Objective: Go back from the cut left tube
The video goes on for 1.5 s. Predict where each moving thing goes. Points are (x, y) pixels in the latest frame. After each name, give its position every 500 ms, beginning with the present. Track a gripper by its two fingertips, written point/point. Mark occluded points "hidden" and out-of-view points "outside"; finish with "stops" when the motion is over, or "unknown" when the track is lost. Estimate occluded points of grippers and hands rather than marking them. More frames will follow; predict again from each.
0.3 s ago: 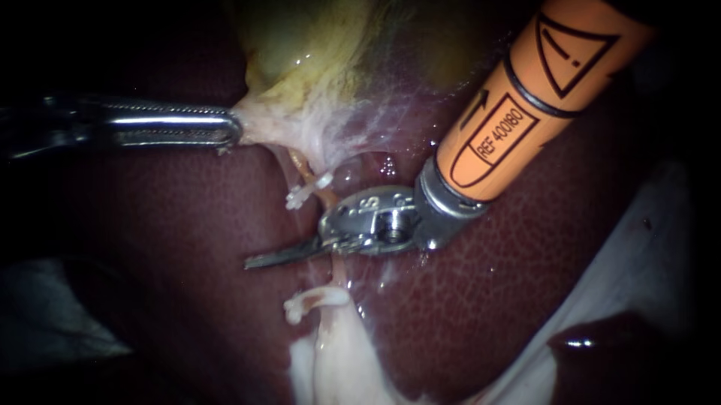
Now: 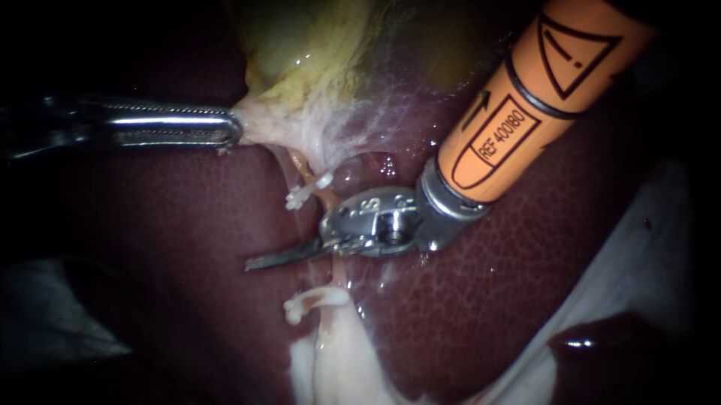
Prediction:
right gripper: (246, 264)/(246, 269) (256, 246)/(269, 300) (371, 215)/(379, 277) (463, 190)/(466, 258)

